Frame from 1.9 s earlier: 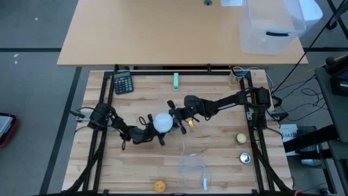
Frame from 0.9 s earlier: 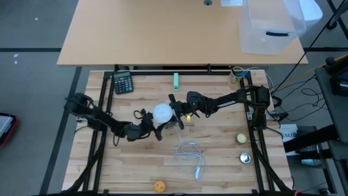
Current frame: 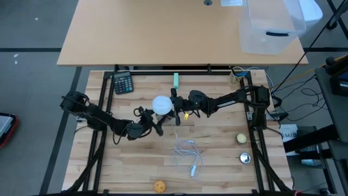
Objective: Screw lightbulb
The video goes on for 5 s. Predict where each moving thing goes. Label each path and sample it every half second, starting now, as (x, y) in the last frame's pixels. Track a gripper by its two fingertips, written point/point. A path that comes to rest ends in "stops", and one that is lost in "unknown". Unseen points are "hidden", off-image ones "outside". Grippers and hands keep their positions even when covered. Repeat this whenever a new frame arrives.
white light bulb: (163, 107) (162, 104) (163, 110) (164, 115) (166, 119) (165, 124) (163, 127) (161, 130) (160, 131) stops
lamp socket with round metal base: (164, 114) (163, 113) (164, 118) (164, 124) (162, 129) (162, 134) (161, 136) stops
white power cord: (186, 155) (184, 153) (184, 153) (184, 152) (183, 152) (182, 153) (179, 155) (175, 158) stops
robot's left gripper: (160, 107)/(167, 115) (161, 103)/(168, 110) (168, 110)/(171, 116) (168, 119)/(167, 126) (166, 123)/(163, 129) (167, 132)/(163, 137) (165, 135)/(160, 140) stops
robot's right gripper: (158, 111)/(158, 106) (157, 108)/(157, 103) (158, 115)/(157, 110) (160, 122)/(158, 117) (162, 126)/(160, 122) (162, 134)/(159, 129) (161, 137)/(157, 133) (160, 140)/(157, 135) (156, 139)/(152, 130) (156, 138)/(153, 129) (154, 135)/(154, 125)

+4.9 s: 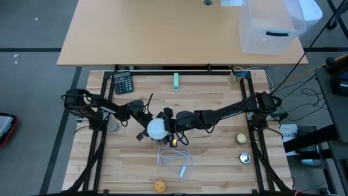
white light bulb: (158, 130) (158, 130) (160, 130) (160, 129) (161, 127) (162, 125) (165, 120) (167, 113) (167, 109) (166, 108) (165, 112)
lamp socket with round metal base: (160, 137) (160, 137) (160, 137) (161, 136) (163, 135) (165, 133) (167, 127) (169, 121) (168, 116) (168, 115) (167, 118)
robot's left gripper: (166, 135)/(161, 140) (166, 134)/(161, 140) (166, 134)/(161, 140) (166, 134)/(162, 139) (168, 132)/(163, 137) (168, 131)/(164, 136) (172, 122)/(169, 128) (173, 114)/(173, 120) (171, 109)/(173, 115) stops
robot's right gripper: (154, 135)/(154, 125) (153, 134)/(154, 124) (159, 135)/(163, 125) (170, 134)/(175, 125) (203, 133)/(208, 124) (222, 124)/(225, 116) (209, 121)/(213, 112) (183, 124)/(189, 116) (167, 121)/(174, 113) (165, 115)/(173, 108) (162, 111)/(169, 104)

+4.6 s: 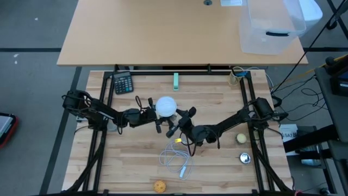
white light bulb: (166, 108) (165, 113) (163, 118) (162, 125) (164, 135) (164, 135) (166, 134) (169, 134) (173, 132) (180, 126) (185, 121)
lamp socket with round metal base: (168, 115) (167, 119) (165, 123) (164, 129) (162, 140) (163, 137) (167, 126) (169, 121) (170, 123) (170, 126) (170, 126)
robot's left gripper: (170, 108)/(172, 114) (170, 107)/(172, 113) (171, 111)/(172, 117) (172, 127)/(171, 134) (167, 138)/(162, 144) (167, 137)/(163, 143) (171, 119)/(171, 125) (171, 115)/(173, 120) (171, 113)/(175, 121) (172, 117)/(175, 127) (171, 117)/(175, 127)
robot's right gripper: (165, 114)/(172, 107) (161, 111)/(168, 104) (162, 112)/(166, 108) (161, 126)/(164, 122) (159, 137)/(161, 132) (158, 137)/(160, 132) (162, 135)/(164, 130) (164, 136)/(166, 131) (168, 134)/(171, 130) (179, 128)/(182, 124) (181, 127)/(184, 124)

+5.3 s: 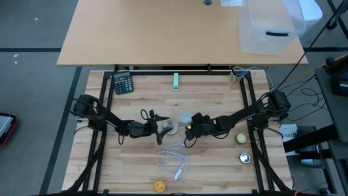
white light bulb: (186, 120) (187, 120) (188, 120) (187, 120) (186, 121) (183, 122) (185, 123) (190, 124) (195, 125) (197, 126) (198, 126)
robot's left gripper: (170, 118)/(173, 128) (165, 119)/(169, 130) (156, 128)/(158, 141) (156, 127)/(158, 139) (156, 127)/(157, 139) (156, 127)/(157, 140) (147, 124)/(147, 132) (132, 115)/(132, 115) (136, 123)/(136, 123) (138, 122)/(138, 122) (139, 120)/(139, 120)
robot's right gripper: (186, 127)/(189, 125) (187, 128)/(190, 126) (189, 128)/(192, 126) (190, 130)/(193, 128) (186, 130)/(190, 126) (185, 126)/(189, 121) (199, 110)/(200, 107) (216, 107)/(216, 107) (221, 113)/(221, 113) (221, 118)/(221, 118) (221, 120)/(221, 120)

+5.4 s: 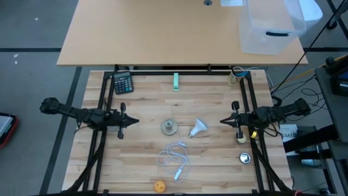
white light bulb: (198, 127) (196, 126) (192, 124) (186, 124) (184, 123) (184, 123) (187, 123) (191, 124) (195, 125) (197, 126) (198, 126)

